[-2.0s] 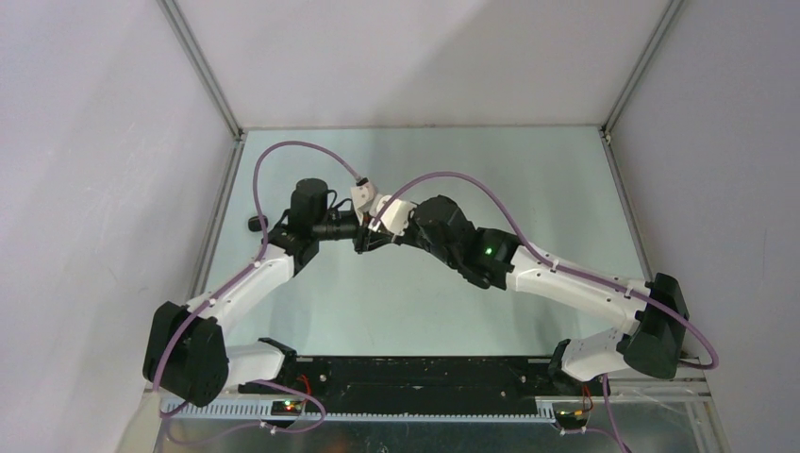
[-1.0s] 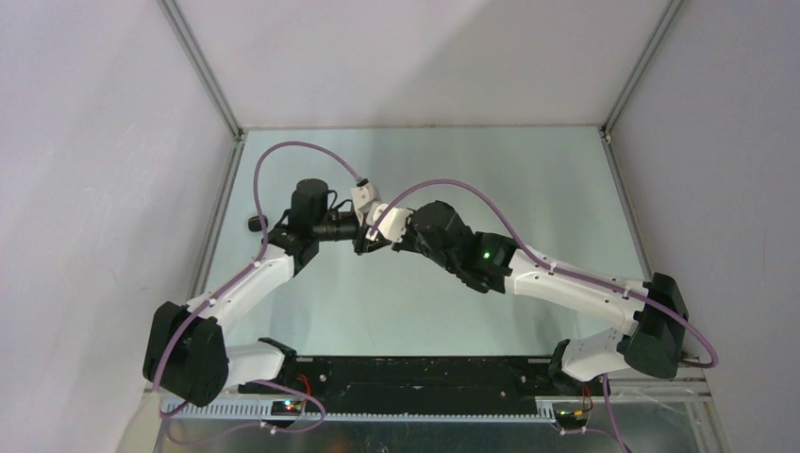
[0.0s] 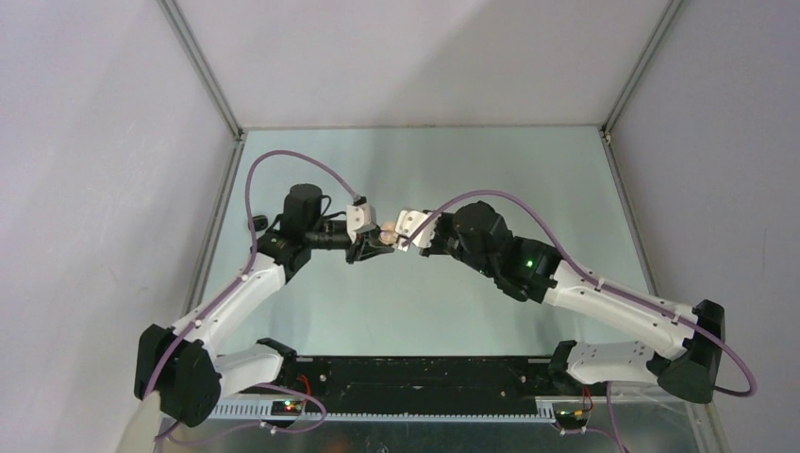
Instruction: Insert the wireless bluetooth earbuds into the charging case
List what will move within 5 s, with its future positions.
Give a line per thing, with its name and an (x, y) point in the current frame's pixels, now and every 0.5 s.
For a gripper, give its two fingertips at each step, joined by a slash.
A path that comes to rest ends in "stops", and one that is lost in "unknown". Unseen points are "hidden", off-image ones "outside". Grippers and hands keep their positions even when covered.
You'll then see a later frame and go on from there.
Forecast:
robot's right gripper: (425, 219)/(427, 213) (411, 233)/(412, 227) (407, 232)/(408, 226) (407, 231)/(408, 226) (404, 232)/(406, 227) (405, 230)/(406, 224) (403, 231)/(405, 226) (399, 242)/(403, 225) (417, 220)/(430, 191) (414, 227)/(427, 202) (408, 237)/(418, 212)

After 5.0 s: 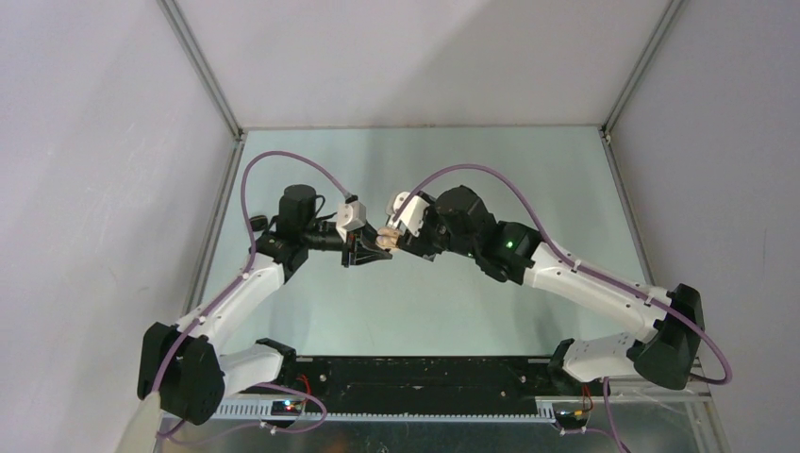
beige charging case: (389, 239) (388, 240) (388, 243) (391, 258) (393, 276) (392, 286) (391, 287) (390, 287) (389, 287) hidden hidden
robot's left gripper: (392, 247)/(392, 255) (392, 247)/(392, 255) (392, 248)/(392, 256) (392, 263)/(391, 271) (396, 282)/(393, 291) (396, 294)/(392, 302) stops
robot's right gripper: (407, 239)/(417, 213) (407, 246)/(416, 220) (409, 240)/(415, 218) (430, 255)/(427, 230) (426, 281)/(417, 261) (418, 298)/(409, 283) (407, 298)/(400, 286) (403, 294)/(400, 287) stops

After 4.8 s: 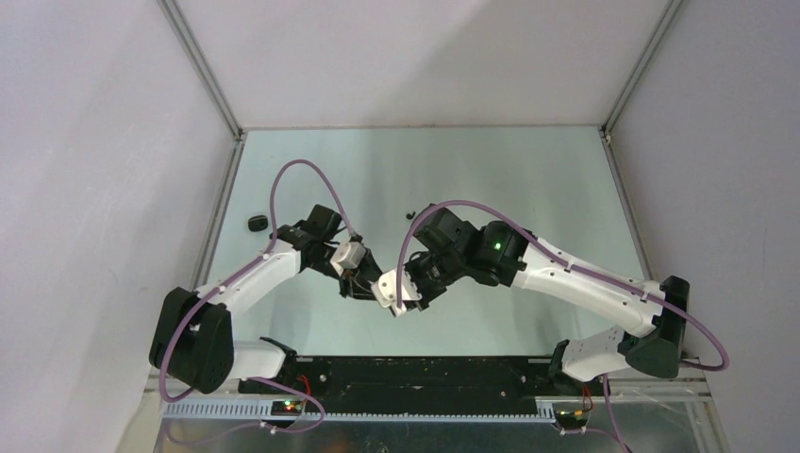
robot's right gripper: (402, 297)/(398, 290) (399, 293)/(396, 288) (396, 288)/(395, 283) (395, 282)/(395, 278) (393, 273)/(393, 266) (413, 293)/(408, 286) (404, 293)/(398, 284) (396, 289)/(393, 284) (389, 283)/(387, 277) (384, 273)/(381, 265) (402, 245)/(402, 236)

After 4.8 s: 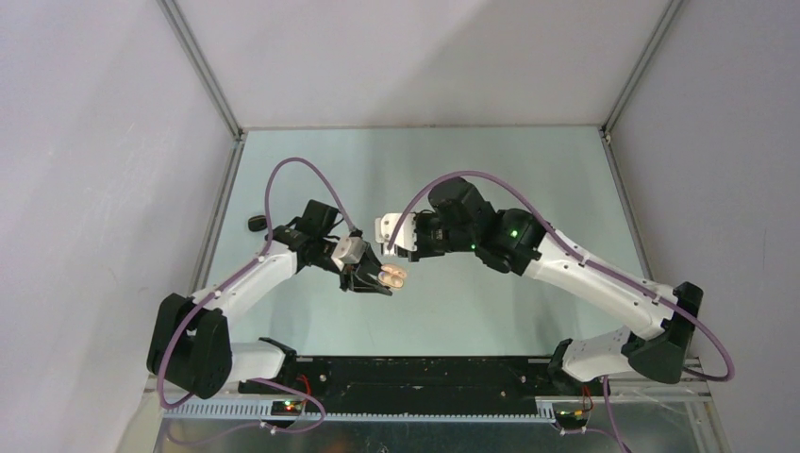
beige charging case: (392, 277) (392, 272) (386, 248) (380, 225) hidden hidden (356, 219) stops
robot's left gripper: (396, 284)/(393, 293) (397, 282)/(394, 290) (395, 258)/(394, 265) (368, 229)/(372, 231) (356, 230)/(361, 228) (346, 230)/(368, 223) (326, 234)/(351, 234) (303, 194)/(331, 203) (221, 200)/(255, 195) (244, 223)/(268, 218) (235, 214)/(266, 210)
robot's right gripper: (403, 241)/(403, 232) (399, 272)/(397, 263) (426, 241)/(426, 231) (464, 228)/(467, 219) (467, 227)/(471, 217) (502, 214)/(525, 186) (576, 205)/(616, 197) (597, 242)/(635, 237) (557, 235)/(595, 217) (527, 234)/(562, 213) (525, 235)/(559, 213)

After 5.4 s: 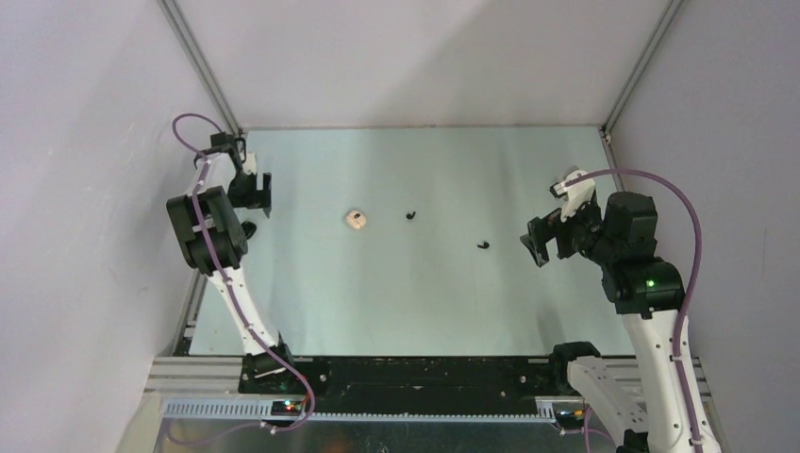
black charging case: (248, 230) (248, 230) (248, 230) (273, 222) (295, 215) hidden hidden hidden hidden hidden (444, 212)
robot's left gripper: (236, 218)/(268, 216) (237, 222)/(269, 224) (241, 228)/(266, 229) (251, 228)/(264, 229) (351, 200)/(360, 209) (406, 225)/(409, 241) (416, 238)/(419, 255) (416, 238)/(419, 254) (416, 238)/(418, 254) (413, 223)/(421, 261) (381, 185)/(393, 220)
robot's right gripper: (522, 236)/(557, 213) (522, 237)/(556, 213) (523, 237)/(557, 213) (517, 234)/(550, 206) (467, 229)/(488, 199) (448, 199)/(463, 191) (426, 225)/(439, 218) (414, 240)/(425, 232) (410, 246)/(417, 241) (416, 241)/(419, 239) (448, 211)/(450, 207)

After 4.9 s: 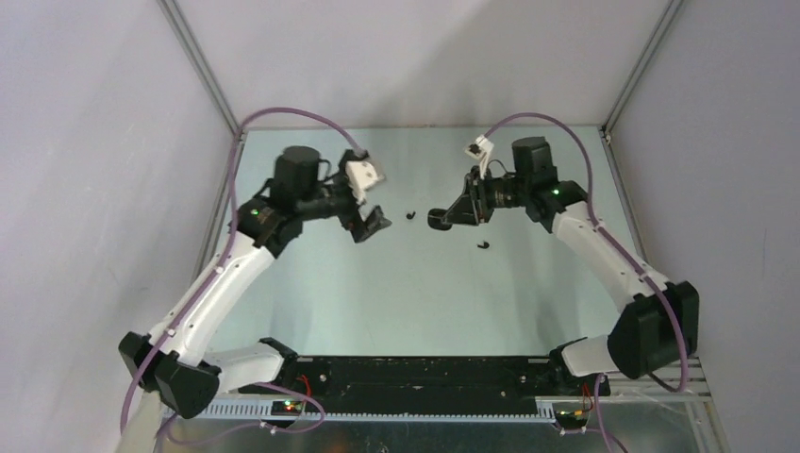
black charging case: (439, 219) (452, 201) (457, 195) (479, 175) (475, 180) (466, 191) (456, 204) (450, 206) stops
robot's left gripper: (377, 187)/(393, 223) (431, 216)/(423, 244) (428, 194)/(438, 219) (343, 112)/(366, 119) (401, 168)/(411, 194) (449, 215)/(437, 247) (454, 213)/(447, 237) (456, 216)/(451, 232) (457, 217)/(453, 229) stops
robot's right gripper: (442, 218)/(444, 215) (461, 200)/(463, 193) (469, 187)/(471, 181) (487, 177)/(490, 170) (485, 180)/(487, 174) (465, 201)/(466, 195) (461, 207)/(462, 200) (457, 208)/(458, 201) stops

